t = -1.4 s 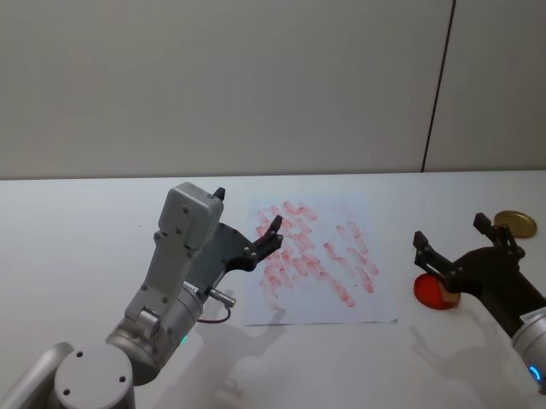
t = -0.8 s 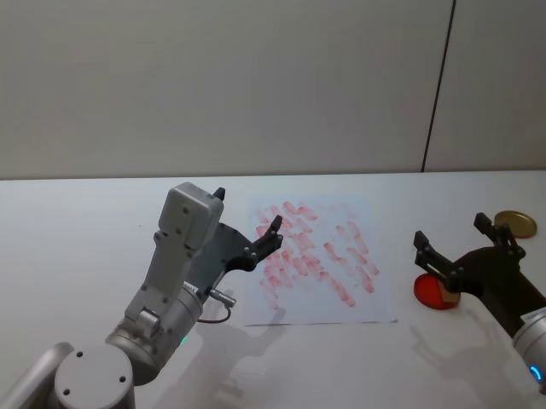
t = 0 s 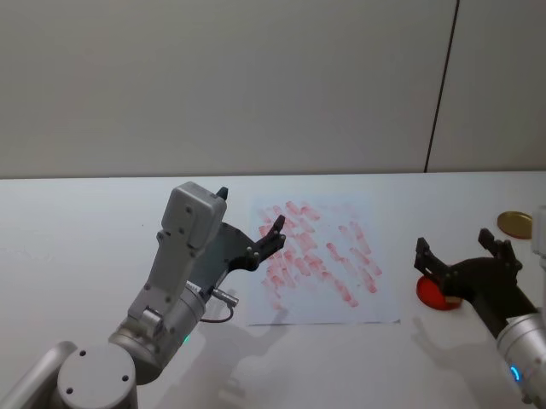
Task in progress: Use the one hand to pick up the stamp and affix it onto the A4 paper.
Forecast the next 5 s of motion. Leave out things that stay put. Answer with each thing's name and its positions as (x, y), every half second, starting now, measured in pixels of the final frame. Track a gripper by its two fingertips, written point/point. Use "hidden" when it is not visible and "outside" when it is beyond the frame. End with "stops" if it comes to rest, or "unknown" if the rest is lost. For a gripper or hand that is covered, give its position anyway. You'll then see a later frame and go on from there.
wooden stamp: (451, 284) (451, 284) (451, 284) (452, 284) (450, 284) (447, 285) (446, 290) (444, 288) (437, 251) (395, 249) (353, 247)
round red ink pad: (439, 291) (439, 291) (439, 291) (439, 291) (437, 291) (436, 292) (436, 296) (435, 294) (427, 291) hidden hidden
robot's right gripper: (418, 246)/(476, 237) (422, 255)/(479, 253) (423, 263)/(478, 264) (432, 272)/(464, 273) (438, 277)/(450, 277) (439, 280)/(451, 281) (437, 290)/(449, 290) (432, 286)/(444, 286) (424, 242)/(437, 241) (384, 212)/(397, 209) (340, 244)/(352, 240)

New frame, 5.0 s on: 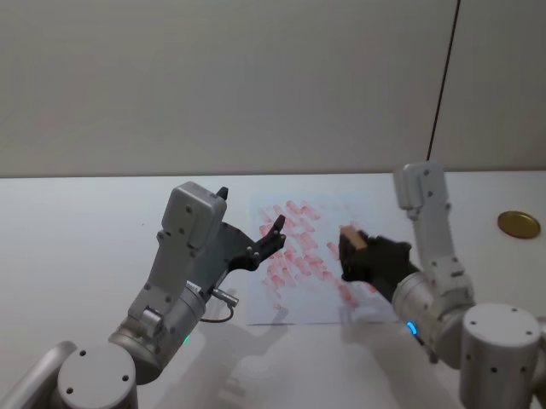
wooden stamp: (353, 247) (327, 277) (315, 290) (312, 291) (317, 285) (352, 254) (388, 223) (415, 248) (436, 270) (434, 279) (432, 286)
white paper with red marks: (318, 257) (315, 256) (312, 255) (308, 255) (305, 254) (307, 253) (310, 251) (308, 251) stops
robot's right gripper: (340, 244)/(352, 240) (311, 285)/(322, 282) (300, 297)/(310, 294) (298, 306)/(309, 302) (302, 293)/(312, 289) (319, 242)/(331, 238) (376, 223)/(389, 219) (419, 254)/(432, 252) (423, 269)/(435, 268) (410, 276)/(439, 273) (402, 262)/(455, 255)

